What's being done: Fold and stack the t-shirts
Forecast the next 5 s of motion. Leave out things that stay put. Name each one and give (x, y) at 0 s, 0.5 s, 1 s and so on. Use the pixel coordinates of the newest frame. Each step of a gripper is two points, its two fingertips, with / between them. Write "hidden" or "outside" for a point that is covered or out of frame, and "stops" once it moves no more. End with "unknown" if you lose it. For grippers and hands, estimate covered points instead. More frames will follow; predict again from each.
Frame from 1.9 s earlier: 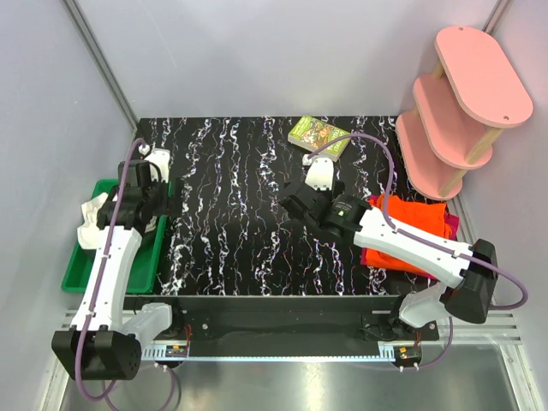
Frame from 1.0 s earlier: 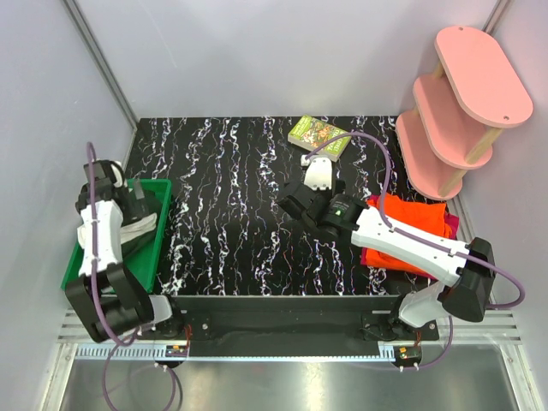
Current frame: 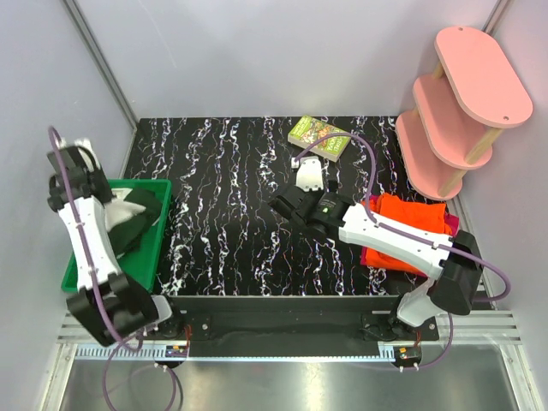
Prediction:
white and green Charlie Brown t-shirt: (122, 218) (184, 163) (214, 177) (227, 199) (227, 199) (227, 197) (227, 195) (229, 190) stops
robot's left gripper: (105, 197)/(105, 197) (147, 79)/(147, 79) (208, 117)/(208, 117) (220, 122)/(220, 122) (218, 121)/(218, 121) (215, 122)/(215, 122) (229, 119)/(229, 119) (231, 113)/(231, 113) (226, 114)/(226, 114) stops
robot's right gripper: (297, 206)/(328, 203) (299, 197)/(331, 196) (304, 195)/(336, 195) (269, 210)/(299, 204) (253, 211)/(282, 206) (234, 223)/(259, 214) (214, 229)/(240, 216) (210, 240)/(233, 228) (218, 226)/(241, 218) (227, 221)/(250, 215) (235, 226)/(249, 223)

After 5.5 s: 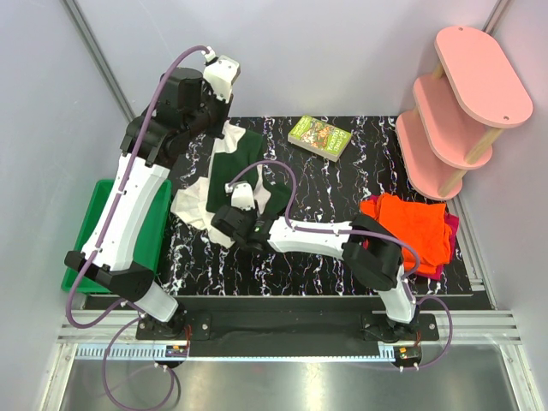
white and green Charlie Brown t-shirt: (230, 190) (233, 194) (237, 199) (244, 206) (266, 206) (267, 210) (267, 212) (267, 212) (267, 212) (267, 212) (257, 193)
robot's left gripper: (226, 116)/(226, 116) (227, 119)/(227, 119) (213, 118)/(236, 129) (194, 144)/(224, 153) (179, 173)/(209, 178) (207, 200)/(228, 205) (211, 214)/(229, 216) (211, 208)/(226, 209) (215, 203)/(227, 204) (221, 206)/(221, 206) (185, 154)/(185, 154)
robot's right gripper: (238, 226)/(251, 223) (238, 217)/(242, 217) (253, 211)/(253, 211) (320, 161)/(320, 161) (368, 152)/(368, 152) (365, 159)/(365, 159) (358, 166)/(358, 166) (358, 168)/(358, 168) (355, 168)/(355, 168) (352, 170)/(352, 170) (369, 162)/(369, 162)

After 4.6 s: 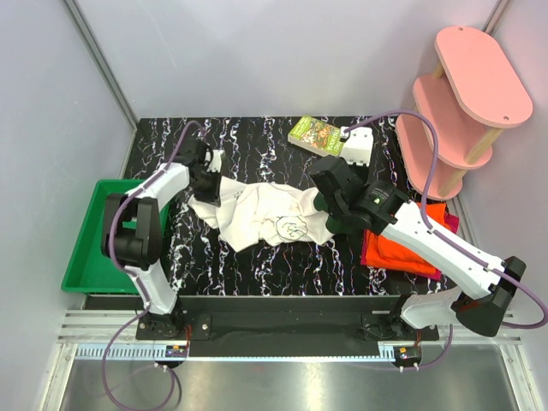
white and green Charlie Brown t-shirt: (267, 212) (253, 184) (255, 187) (257, 191) (257, 196) (257, 200) stops
robot's left gripper: (220, 204)/(220, 204) (152, 121)/(152, 121) (114, 126)/(114, 126) (145, 155)/(145, 155) (174, 145)/(174, 145) (161, 158)/(184, 156) (185, 214)/(203, 212) (191, 218)/(207, 215) (191, 207)/(205, 204) (196, 208)/(201, 207) (197, 204)/(197, 204)
robot's right gripper: (352, 170)/(352, 170) (384, 152)/(384, 152) (404, 132)/(404, 132) (391, 144)/(391, 144) (364, 154)/(364, 154) (355, 154)/(355, 154) (352, 161)/(352, 161) stops

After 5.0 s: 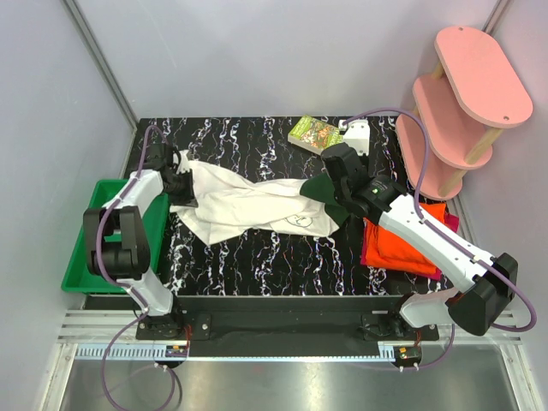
robot's left gripper: (197, 205)/(197, 205) (178, 180)/(178, 180) (188, 201)/(188, 201) (191, 201)/(197, 201) (195, 200)/(197, 200) (193, 198)/(198, 198) (191, 209)/(198, 209) (188, 212)/(195, 211) (194, 211)/(197, 211) (192, 205)/(192, 205) (167, 183)/(167, 183)
robot's right gripper: (354, 165)/(354, 165) (357, 162)/(357, 162) (360, 162)/(360, 162) (358, 164)/(358, 164) (355, 164)/(355, 164) (354, 164)/(354, 164) (354, 166)/(354, 166) (354, 166)/(354, 166) (353, 166)/(353, 166) (353, 165)/(353, 165) (367, 158)/(367, 158)

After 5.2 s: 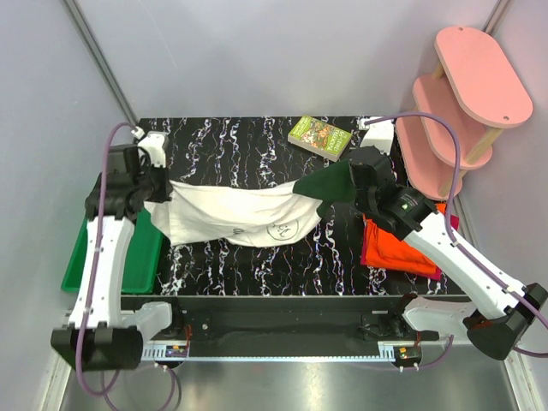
white and green Charlie Brown t-shirt: (250, 208) (258, 214) (258, 214) (258, 214) (258, 214) (258, 214) (258, 214) (254, 213) (250, 206) (255, 195) (259, 196)
robot's left gripper: (171, 187)/(171, 187) (183, 206)/(192, 206) (188, 202)/(191, 202) (182, 199)/(193, 199) (185, 203)/(192, 203) (184, 205)/(192, 205) (187, 205)/(189, 205) (177, 198)/(177, 198) (163, 193)/(163, 193) (130, 155)/(130, 155) (94, 157)/(94, 157)
robot's right gripper: (367, 158)/(367, 158) (364, 160)/(364, 160) (361, 160)/(361, 160) (358, 160)/(358, 160) (357, 160)/(357, 160) (356, 160)/(356, 160) (356, 160)/(356, 160) (356, 159)/(356, 159) (357, 160)/(357, 160) (401, 135)/(401, 135) (463, 92)/(463, 92)

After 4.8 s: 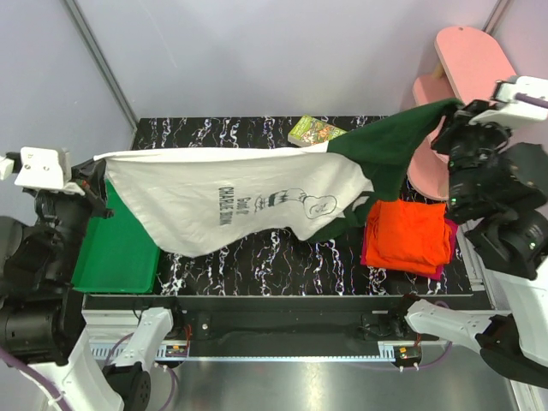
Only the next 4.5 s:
white and green Charlie Brown t-shirt: (262, 188) (253, 208) (256, 175) (259, 138) (263, 142) (267, 189) (274, 222) (263, 216) (259, 202) (258, 194)
robot's left gripper: (102, 155)/(102, 155) (80, 161)/(80, 161) (124, 90)/(124, 90) (111, 43)/(111, 43) (120, 149)/(120, 149) (86, 167)/(86, 167) (164, 159)/(164, 159) (175, 142)/(175, 142) (174, 126)/(174, 126) (168, 122)/(168, 122)
robot's right gripper: (452, 101)/(452, 101) (451, 92)/(451, 92) (393, 68)/(393, 68) (394, 19)/(394, 19) (353, 131)/(353, 131) (355, 104)/(355, 104) (399, 86)/(399, 86) (355, 113)/(355, 113) (345, 100)/(345, 100) (337, 87)/(337, 87)

